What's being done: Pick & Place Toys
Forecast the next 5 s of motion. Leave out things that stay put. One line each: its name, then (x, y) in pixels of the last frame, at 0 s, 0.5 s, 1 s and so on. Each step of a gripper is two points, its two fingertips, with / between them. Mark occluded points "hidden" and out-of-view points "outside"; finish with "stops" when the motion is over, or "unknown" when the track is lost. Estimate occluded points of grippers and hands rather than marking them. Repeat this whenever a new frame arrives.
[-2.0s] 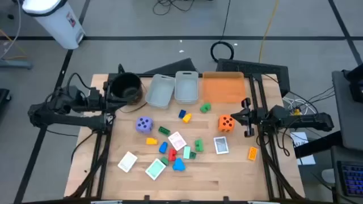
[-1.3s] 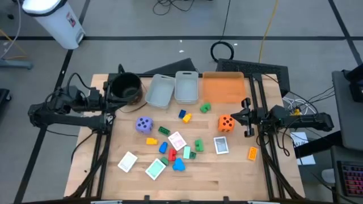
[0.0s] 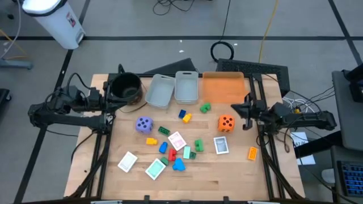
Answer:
robot's left gripper: (130, 102)/(130, 104) (130, 102)/(130, 104) (130, 102)/(130, 104) (130, 96)/(130, 97) (154, 104)/(154, 106) (155, 96)/(156, 99) (155, 90)/(157, 95) (146, 104)/(147, 106) (136, 116)/(140, 118) (133, 118)/(139, 119) (129, 118)/(136, 119)
robot's right gripper: (230, 105)/(230, 104) (215, 97)/(215, 97) (206, 97)/(206, 97) (203, 101)/(203, 101) (201, 97)/(201, 97) (201, 99)/(201, 99) (201, 97)/(202, 91) (203, 90)/(205, 82) (200, 95)/(203, 87) stops

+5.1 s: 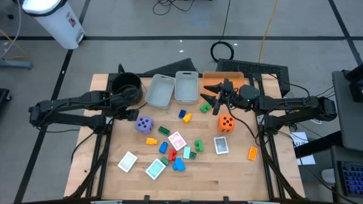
robot's left gripper: (129, 118)/(136, 119) (136, 116)/(146, 118) (136, 117)/(146, 119) (140, 116)/(151, 118) (147, 109)/(157, 112) (148, 106)/(158, 110) (143, 108)/(153, 112) (146, 109)/(157, 110) (148, 114)/(158, 113) (137, 113)/(149, 113) (133, 121)/(147, 124)

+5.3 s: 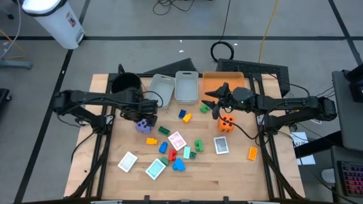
purple foam die: (144, 125) (144, 125) (144, 125) (144, 125) (144, 125) (143, 125) (143, 125) (144, 125) (144, 125) (145, 125) (148, 118)
robot's left gripper: (134, 120)/(148, 124) (134, 116)/(148, 121) (136, 116)/(150, 121) (137, 118)/(150, 124) (134, 119)/(148, 124) (134, 123)/(147, 127) (138, 120)/(151, 125) (138, 122)/(151, 127) (138, 122)/(149, 127) (139, 122)/(149, 127) (142, 115)/(152, 121)

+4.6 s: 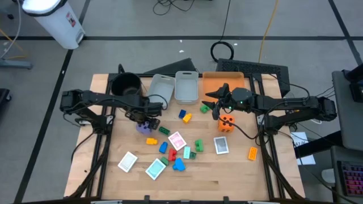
purple foam die: (145, 125) (149, 116) (168, 96) (186, 82) (192, 81) (190, 81) (190, 83) (191, 88) (191, 91) stops
robot's left gripper: (140, 122)/(150, 127) (142, 112)/(152, 118) (160, 91)/(170, 96) (179, 78)/(185, 81) (185, 80)/(189, 82) (184, 81)/(185, 80) (184, 84)/(185, 81) (185, 88)/(186, 85) (185, 94)/(186, 91) stops
robot's right gripper: (202, 101)/(205, 95) (202, 101)/(205, 94) (202, 96)/(205, 88) (211, 93)/(214, 85) (214, 96)/(218, 82) (208, 98)/(214, 82) (201, 98)/(206, 81) (196, 99)/(201, 83) (196, 102)/(199, 85) stops

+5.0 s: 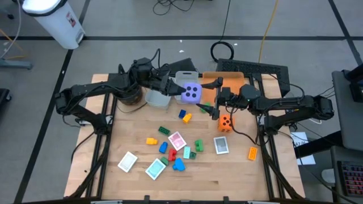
purple foam die: (191, 93) (191, 93) (191, 92) (192, 91) (192, 90) (193, 88) (200, 79) (210, 73) (220, 70) (226, 76) (233, 78)
robot's left gripper: (185, 94)/(186, 92) (185, 94)/(186, 92) (185, 95)/(186, 92) (186, 92)/(186, 90) (186, 85)/(185, 84) (186, 83)/(184, 81) (183, 76)/(182, 74) (179, 68)/(178, 68) (175, 70)/(172, 71) (176, 75)/(171, 77) (176, 75)/(172, 77)
robot's right gripper: (196, 103)/(199, 86) (196, 104)/(198, 87) (195, 103)/(197, 88) (196, 102)/(198, 88) (197, 99)/(199, 85) (198, 99)/(200, 85) (204, 87)/(208, 74) (215, 72)/(222, 61) (220, 76)/(225, 66) (225, 81)/(230, 71) (233, 81)/(238, 72)

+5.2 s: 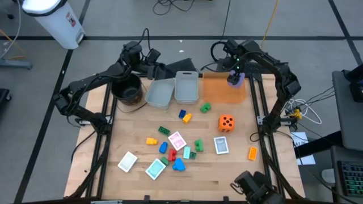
robot's left gripper: (176, 74)/(173, 77) (176, 72)/(174, 75) (176, 73)/(174, 75) (176, 73)/(174, 75) (176, 72)/(174, 75) (176, 72)/(174, 75) (178, 75)/(175, 77) (177, 74)/(175, 77) (177, 74)/(175, 77) (178, 74)/(175, 76) (177, 65)/(172, 68)
robot's right gripper: (234, 83)/(239, 74) (233, 84)/(237, 75) (234, 84)/(237, 74) (234, 84)/(237, 74) (234, 85)/(236, 76) (233, 86)/(236, 76) (233, 86)/(236, 76) (234, 86)/(237, 75) (235, 85)/(239, 73) (233, 81)/(239, 69) (215, 63)/(226, 55)

